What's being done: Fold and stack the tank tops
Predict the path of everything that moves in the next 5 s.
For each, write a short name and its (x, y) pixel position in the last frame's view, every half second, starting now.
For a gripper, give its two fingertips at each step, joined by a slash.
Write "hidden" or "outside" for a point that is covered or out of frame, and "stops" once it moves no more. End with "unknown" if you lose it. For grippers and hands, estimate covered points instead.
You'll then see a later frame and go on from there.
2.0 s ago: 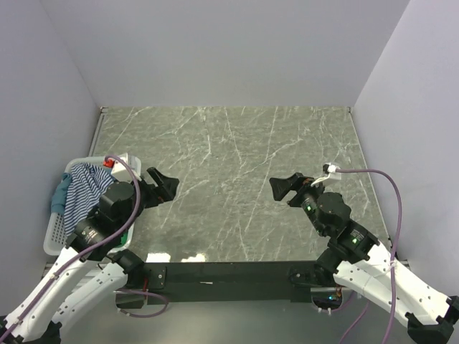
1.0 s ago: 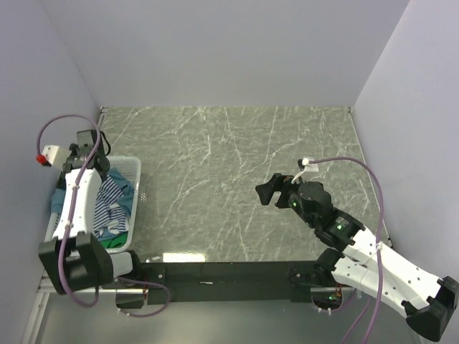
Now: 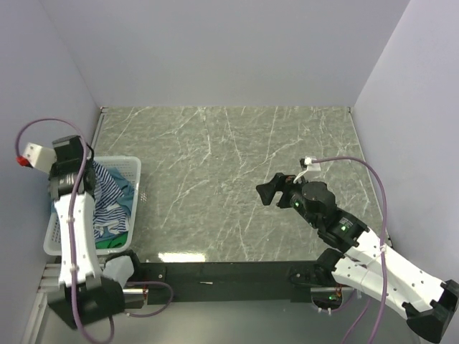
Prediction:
blue and white striped tank top: (95, 198) (141, 114) (234, 145) (237, 167) (237, 169) (234, 166) (247, 168) stops
robot's left gripper: (79, 169)/(79, 169) (144, 82)/(144, 82) (198, 123)/(211, 116) (187, 167)/(200, 160) (189, 172)/(193, 170) (192, 181)/(192, 181) (214, 194)/(219, 191) (185, 197)/(196, 193) (188, 199)/(196, 197) (192, 198)/(194, 197) (193, 197)/(193, 197)
robot's right gripper: (257, 186)/(278, 185) (263, 163)/(284, 164) (270, 162)/(291, 164) (261, 185)/(281, 191) (268, 182)/(280, 190) (280, 170)/(280, 170) (288, 123)/(300, 131) (269, 171)/(281, 175) (268, 189)/(279, 193) (260, 197)/(271, 199) (257, 211)/(267, 211)

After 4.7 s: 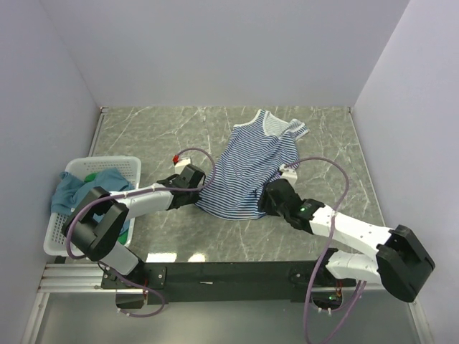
blue and white striped tank top: (250, 168) (250, 168) (250, 168) (250, 168) (248, 164) (248, 152) (246, 147) (245, 127) (243, 128) (244, 154) (245, 178)
robot's left gripper: (193, 197)/(193, 197) (193, 198)/(193, 198) (192, 199)/(192, 199) (192, 199)/(192, 199) (186, 183)/(186, 183) (173, 121)/(173, 121) (173, 66)/(173, 66) (165, 32)/(165, 32) (186, 157)/(186, 157) (185, 196)/(191, 190) (173, 152)/(177, 148)
robot's right gripper: (258, 203)/(270, 205) (257, 208)/(265, 209) (255, 208)/(263, 209) (257, 210)/(260, 210) (271, 193)/(271, 193) (325, 141)/(325, 141) (322, 88)/(322, 88) (315, 33)/(315, 33) (301, 173)/(301, 173) (294, 190)/(305, 199) (225, 213)/(231, 213)

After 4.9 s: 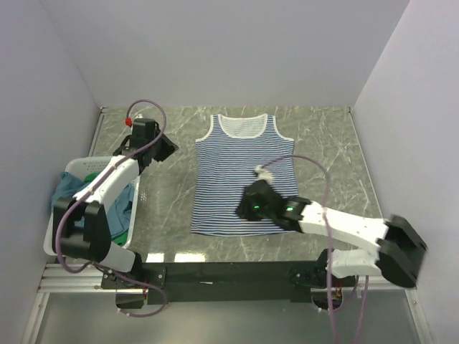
blue and white striped tank top: (245, 178) (245, 178) (245, 178) (245, 178) (249, 178) (253, 181) (253, 182) (246, 185) (235, 189) (232, 188) (238, 189)
robot's left gripper: (174, 151)/(177, 147) (173, 137)/(178, 133) (173, 139)/(177, 135) (174, 142)/(178, 139) (180, 163)/(186, 158) (189, 173)/(195, 168) (191, 166)/(195, 163) (192, 162)/(192, 162) (177, 158)/(177, 158) (185, 148)/(185, 148) (204, 146)/(204, 146)
robot's right gripper: (236, 211)/(242, 211) (186, 221)/(192, 220) (187, 228)/(193, 226) (190, 229)/(193, 228) (212, 237)/(212, 237) (213, 242)/(213, 242) (212, 243)/(212, 243) (208, 247)/(208, 247) (182, 247)/(182, 247) (199, 232)/(199, 232) (224, 236)/(224, 236)

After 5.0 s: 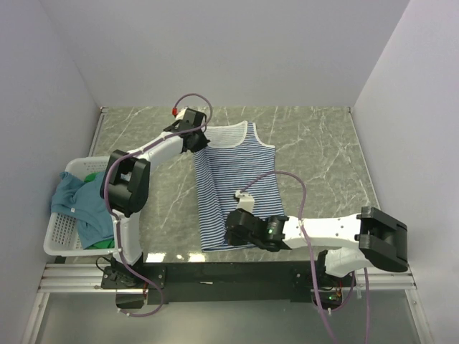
blue and white striped tank top: (239, 189) (240, 190) (242, 190) (242, 191) (242, 191) (242, 191) (242, 191) (234, 187) (225, 185) stops
robot's left gripper: (205, 146)/(205, 146) (218, 149)/(218, 149) (221, 149)/(221, 149) (225, 154)/(227, 153) (222, 149)/(228, 146) (219, 179)/(223, 176) (212, 199)/(216, 198) (203, 196)/(206, 194) (184, 187)/(193, 184) (218, 208)/(227, 208) (240, 234)/(250, 237)
robot's right gripper: (225, 237)/(225, 237) (234, 239)/(234, 239) (234, 240)/(234, 240) (235, 244)/(235, 244) (243, 232)/(252, 234) (282, 168)/(290, 173) (277, 162)/(285, 166) (277, 175)/(285, 179) (271, 163)/(279, 167) (266, 157)/(272, 160) (268, 157)/(268, 157)

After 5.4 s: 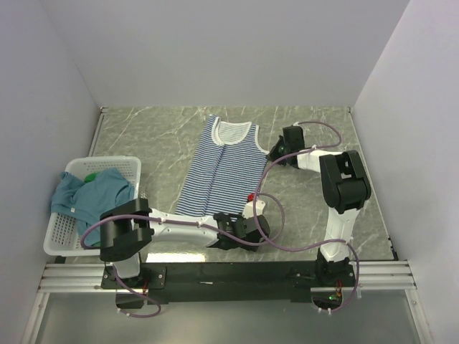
robot's left gripper: (247, 239)/(257, 242) (251, 243)/(252, 244) (253, 247)/(253, 247) (238, 248)/(238, 248) (214, 244)/(214, 244) (203, 243)/(203, 243) (199, 242)/(199, 242) (196, 244)/(199, 243) (197, 237)/(202, 236) (213, 232)/(214, 232) (216, 240)/(216, 240)
robot's right gripper: (267, 157)/(267, 157) (268, 157)/(268, 157) (275, 161)/(275, 161) (276, 163)/(276, 163) (250, 151)/(250, 151) (242, 152)/(242, 152) (242, 153)/(242, 153) (235, 151)/(241, 152) (240, 143)/(249, 145) (242, 146)/(248, 147) (247, 154)/(249, 155)

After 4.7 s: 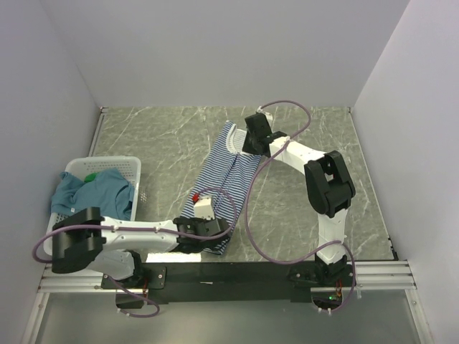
blue and white striped tank top: (224, 190) (226, 191) (226, 193) (226, 195) (225, 196) (225, 196) (227, 192) (229, 190) (231, 185) stops
robot's left gripper: (215, 236)/(215, 236) (219, 243)/(219, 243) (224, 247)/(224, 247) (222, 249)/(222, 249) (218, 251)/(218, 251) (218, 251)/(218, 251) (227, 249)/(227, 249) (241, 237)/(241, 237) (255, 227)/(255, 227) (257, 213)/(260, 213) (211, 230)/(217, 228)
robot's right gripper: (245, 149)/(248, 149) (244, 152)/(246, 152) (244, 150)/(247, 151) (267, 131)/(270, 132) (261, 141)/(263, 142) (260, 142)/(260, 142) (261, 137)/(262, 137) (260, 131)/(272, 135) (275, 96)/(289, 103) (282, 164)/(296, 171) (256, 211)/(268, 214)

